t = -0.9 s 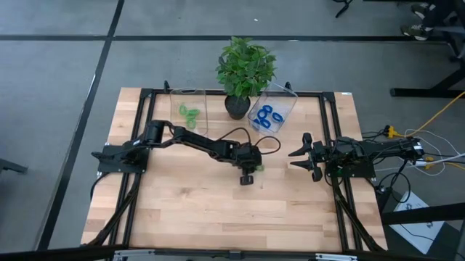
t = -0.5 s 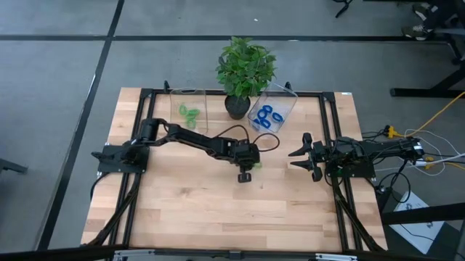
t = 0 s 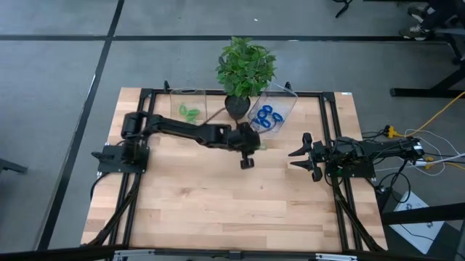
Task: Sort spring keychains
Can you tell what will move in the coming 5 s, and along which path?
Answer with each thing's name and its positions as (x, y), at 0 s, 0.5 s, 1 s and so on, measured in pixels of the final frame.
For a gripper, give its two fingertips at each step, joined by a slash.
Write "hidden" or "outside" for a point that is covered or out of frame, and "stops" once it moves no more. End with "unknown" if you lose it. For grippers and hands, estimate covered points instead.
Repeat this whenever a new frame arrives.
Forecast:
green spring keychain: (261, 147) (260, 120) (247, 128) (234, 135) (215, 132) hidden hidden hidden hidden hidden hidden
robot's left gripper: (259, 147)/(259, 149) (256, 119)/(257, 121) (246, 122)/(246, 125) (230, 135)/(230, 137) (211, 133)/(211, 135) (191, 119)/(192, 120) (180, 98)/(182, 100) (179, 101)/(180, 102) (186, 110)/(188, 111) (184, 115)/(186, 115) (183, 115)/(188, 116)

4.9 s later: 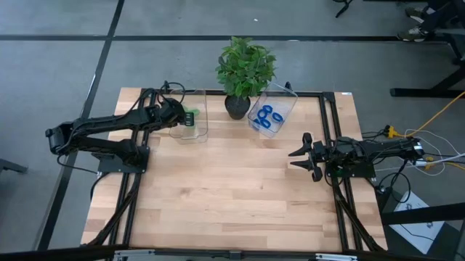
robot's left gripper: (183, 115)/(187, 116) (184, 117)/(189, 118) (204, 113)/(208, 117) (200, 121)/(200, 127) (189, 128)/(188, 133) (182, 139)/(180, 145) (186, 141)/(185, 147) stops

